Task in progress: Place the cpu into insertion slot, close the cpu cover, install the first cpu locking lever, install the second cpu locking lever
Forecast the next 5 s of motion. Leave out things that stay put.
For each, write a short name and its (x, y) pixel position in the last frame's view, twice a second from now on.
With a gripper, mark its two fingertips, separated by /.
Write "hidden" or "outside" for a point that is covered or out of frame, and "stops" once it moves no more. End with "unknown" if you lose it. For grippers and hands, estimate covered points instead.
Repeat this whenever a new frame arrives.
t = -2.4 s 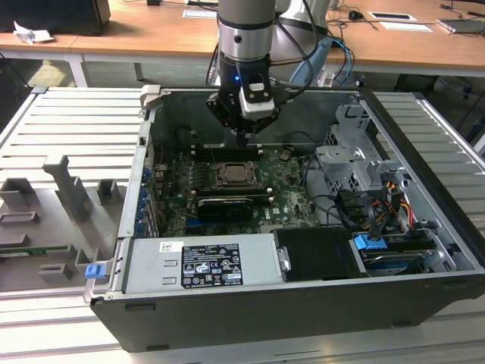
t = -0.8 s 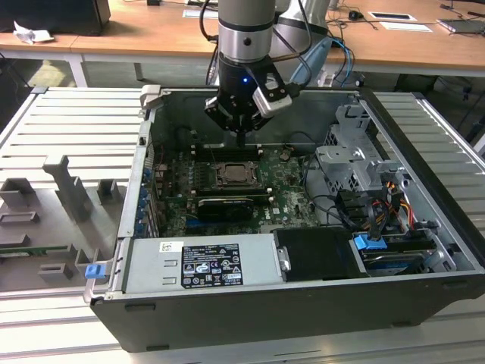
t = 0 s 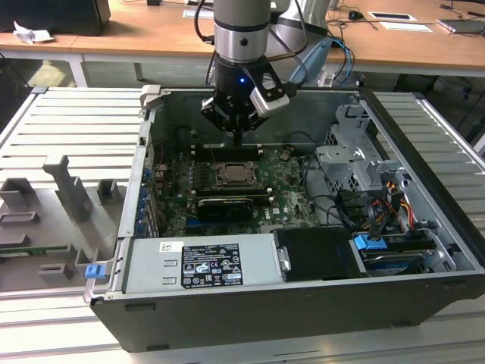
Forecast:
gripper: (237, 148)/(236, 148) (232, 148)/(232, 148) (231, 148)/(230, 148) (230, 148)/(230, 148) (229, 150)/(228, 150) (223, 151)/(222, 151) (220, 152)/(220, 152) (214, 152)/(213, 152) (211, 152)/(210, 152) (208, 152)/(208, 152) (205, 152)/(204, 152)

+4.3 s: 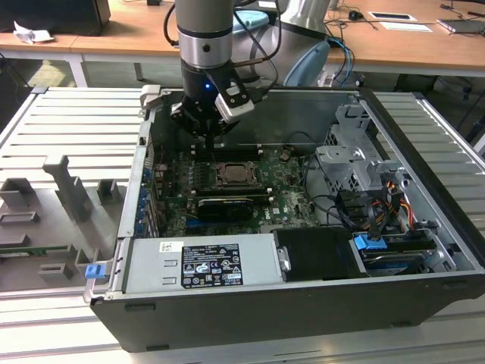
gripper: (210, 152)/(209, 152) (206, 152)/(206, 152) (203, 152)/(202, 152) (201, 152)/(201, 152) (201, 153)/(201, 153) (201, 153)/(201, 153) (201, 152)/(201, 152) (201, 150)/(201, 150) stops

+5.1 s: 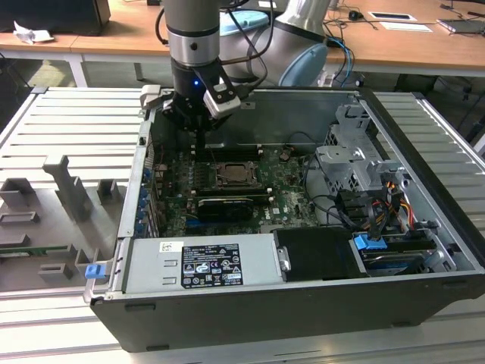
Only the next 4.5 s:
gripper: (201, 147)/(200, 147) (201, 146)/(200, 146) (203, 145)/(202, 145) (204, 145)/(203, 145) (205, 145)/(205, 145) (206, 145)/(206, 145) (207, 145)/(207, 145) (209, 145)/(209, 145) stops

